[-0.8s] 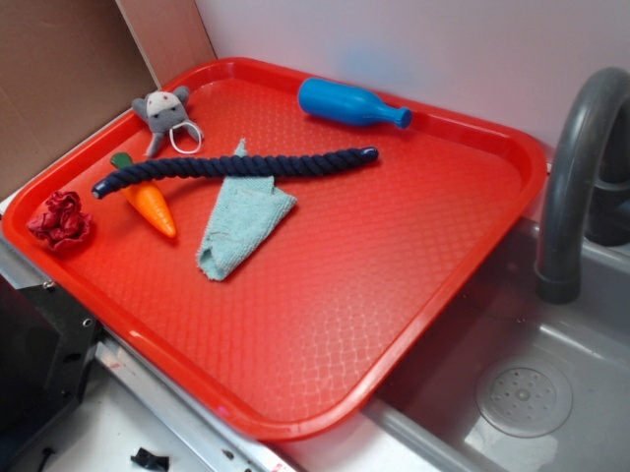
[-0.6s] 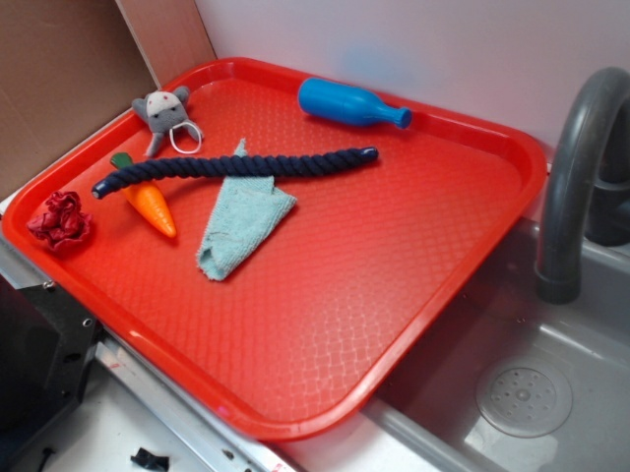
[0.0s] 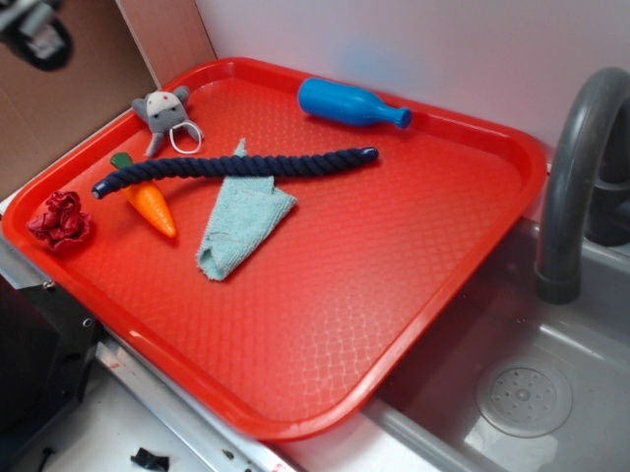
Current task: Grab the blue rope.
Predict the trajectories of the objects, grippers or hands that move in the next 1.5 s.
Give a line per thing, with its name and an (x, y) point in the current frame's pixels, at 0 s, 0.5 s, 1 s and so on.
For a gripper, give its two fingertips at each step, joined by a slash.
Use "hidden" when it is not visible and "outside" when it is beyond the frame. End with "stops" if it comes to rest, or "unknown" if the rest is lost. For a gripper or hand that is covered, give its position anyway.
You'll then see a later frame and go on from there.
robot's right gripper: (14, 21)/(57, 41) (96, 93)/(140, 113) (135, 139)/(173, 162) (174, 171)/(198, 195)

